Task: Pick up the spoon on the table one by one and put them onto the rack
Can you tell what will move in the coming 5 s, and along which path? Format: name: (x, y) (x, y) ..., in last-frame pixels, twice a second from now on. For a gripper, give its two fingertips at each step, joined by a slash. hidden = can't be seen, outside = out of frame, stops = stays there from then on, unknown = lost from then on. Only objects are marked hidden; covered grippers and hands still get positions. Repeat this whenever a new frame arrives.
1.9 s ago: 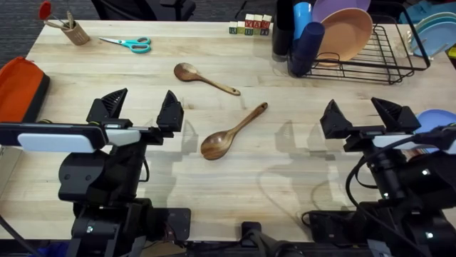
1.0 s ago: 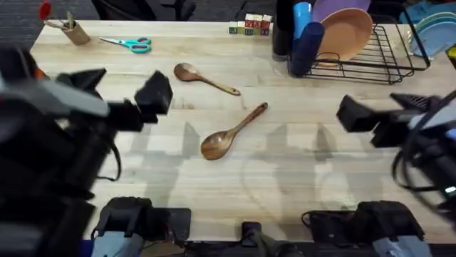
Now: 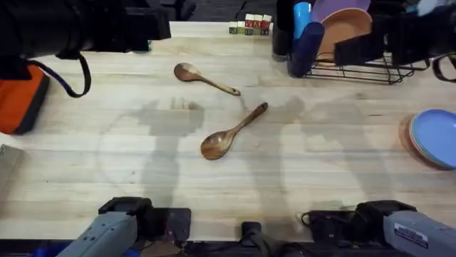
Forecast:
large dark wooden spoon: (231, 133) (231, 133) (231, 133) (231, 133) (231, 133) (231, 133) (230, 133) (229, 132) (228, 131) (237, 96) (247, 61)
right gripper: (335, 50)/(372, 26) (284, 100)/(304, 62) (260, 130)/(261, 88) (257, 139)/(248, 100) (257, 141)/(241, 107) (256, 143)/(235, 114) (251, 139)/(236, 118) (246, 135)/(237, 121) (242, 131)/(237, 124) (250, 99)/(249, 92) (259, 68)/(261, 61)

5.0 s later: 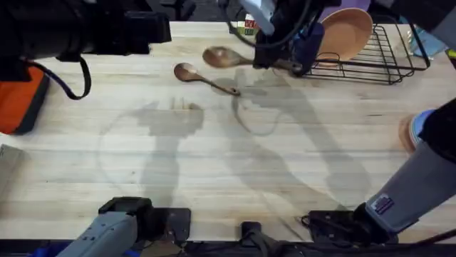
large dark wooden spoon: (247, 61) (241, 14) hidden hidden hidden hidden (282, 7) stops
right gripper: (259, 68)/(261, 61) (256, 29)/(259, 21) outside outside outside outside (281, 9)/(285, 4) (278, 10)/(288, 2) outside outside outside

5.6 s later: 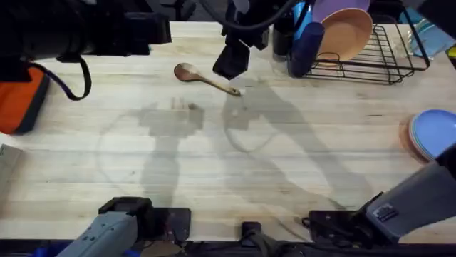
small light-handled wooden spoon: (204, 79) (204, 79) (204, 79) (204, 79) (204, 79) (205, 78) (209, 69) (219, 48) (237, 7) hidden hidden
right gripper: (219, 74)/(237, 44) (212, 79)/(228, 51) (206, 84)/(221, 59) (208, 85)/(219, 67) (210, 86)/(217, 74) (213, 85)/(217, 79) (217, 75)/(221, 70) (226, 54)/(230, 49) (242, 16)/(247, 10) outside outside

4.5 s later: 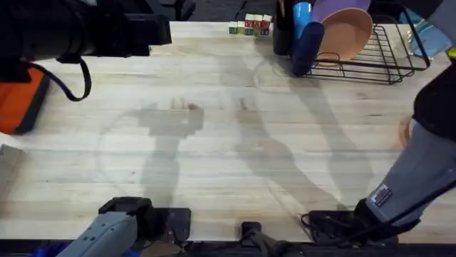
small light-handled wooden spoon: hidden hidden hidden (298, 5) (305, 1) (297, 2) hidden hidden hidden (277, 6) (277, 7)
right gripper: outside outside outside outside outside (293, 5)/(298, 1) (290, 8)/(294, 3) (284, 12)/(289, 8) (280, 16)/(286, 10) (279, 20)/(288, 7) (278, 21)/(291, 1)

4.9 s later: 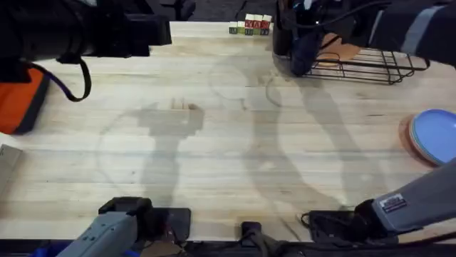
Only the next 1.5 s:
right gripper: (278, 21)/(291, 1) (279, 21)/(292, 1) (283, 24)/(301, 3) (288, 27)/(312, 4)

